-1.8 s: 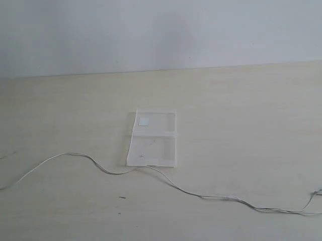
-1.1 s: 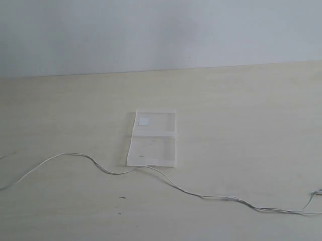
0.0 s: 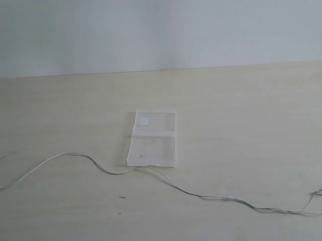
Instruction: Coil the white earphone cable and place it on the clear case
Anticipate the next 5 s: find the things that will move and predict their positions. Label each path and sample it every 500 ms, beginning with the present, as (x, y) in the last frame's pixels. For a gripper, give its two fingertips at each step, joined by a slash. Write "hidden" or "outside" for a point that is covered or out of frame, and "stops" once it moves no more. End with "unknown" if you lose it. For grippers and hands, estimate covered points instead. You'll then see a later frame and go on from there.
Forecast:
white earphone cable: (169, 181) (169, 181) (169, 181) (169, 181) (169, 181) (169, 181) (169, 181) (171, 183) (172, 154) (131, 98) (122, 87)
robot's right gripper: outside (262, 44)/(262, 44) (176, 126)/(176, 126) (171, 180)/(171, 180) (159, 186)/(169, 171) (153, 179)/(164, 164) (155, 179)/(167, 167) (156, 184)/(165, 175) (163, 158)/(163, 157) outside outside

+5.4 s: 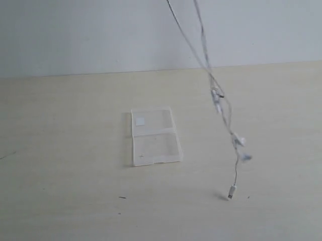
white earphone cable: (214, 85) (152, 80) (141, 82) (192, 75) (164, 74) (124, 74) (102, 71) (72, 80) (58, 92) (58, 97) (62, 103)
robot's left gripper: outside outside outside (79, 76)/(86, 81) (132, 69)/(149, 74) (145, 84)/(148, 85) (85, 42)/(87, 42) outside (29, 9)/(32, 9) (24, 26)/(27, 26) (38, 35)/(41, 36)
robot's right gripper: outside outside outside outside outside outside outside (189, 129)/(189, 129) (105, 155)/(131, 136) (75, 143)/(97, 109) (49, 112)/(79, 63)

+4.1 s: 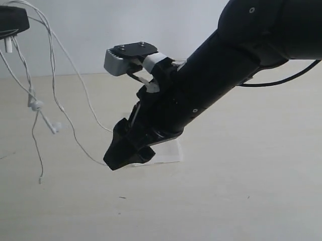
white earphone cable: (55, 93) (59, 98) (63, 104) (64, 105) (59, 94) (73, 97) (83, 95) (77, 85) (96, 99) (117, 110) (130, 107)
robot's left gripper: (25, 17)/(28, 17) (26, 27)/(29, 27) (41, 38)/(44, 38) (38, 29)/(40, 29) (29, 9)/(31, 9) (63, 18)/(65, 19) (57, 13)/(59, 13) (42, 6)/(45, 6) (38, 70)/(41, 70) (51, 92)/(53, 92) (56, 93)/(59, 93)
robot's right gripper: (107, 162)/(134, 139) (63, 128)/(87, 92) (49, 115)/(78, 68) (20, 126)/(52, 86) (16, 127)/(48, 86) (19, 121)/(45, 89) (37, 106)/(44, 98) (43, 90)/(45, 89) (83, 93)/(85, 92) (107, 92)/(108, 91) (123, 88)/(124, 87)

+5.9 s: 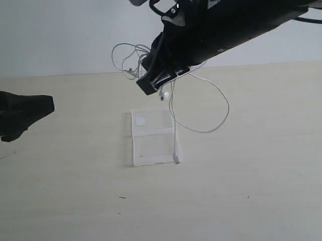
white earphone cable: (169, 88) (155, 96) (150, 110) (151, 127) (145, 132) (134, 137) stops
robot's left gripper: (34, 103)/(56, 103) (50, 141)/(51, 141) (50, 165)/(50, 165) (50, 165)/(51, 165) (53, 168)/(54, 168) (48, 165)/(49, 165) (38, 159)/(38, 159) stops
robot's right gripper: (146, 68)/(147, 67) (134, 59)/(136, 58) (146, 100)/(147, 100) (151, 120)/(152, 119) (138, 119)/(159, 116) (155, 84)/(165, 82) (184, 58)/(184, 58) outside outside outside outside

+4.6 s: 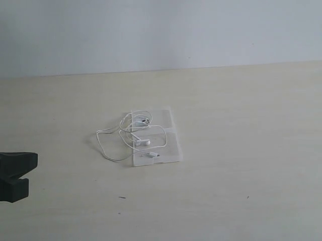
robot's left gripper: (38, 159)/(38, 159) (38, 159)/(38, 159) (38, 159)/(38, 159) (38, 159)/(38, 159) (38, 159)/(38, 159) (38, 159)/(38, 159) (38, 159)/(38, 159) outside outside outside outside

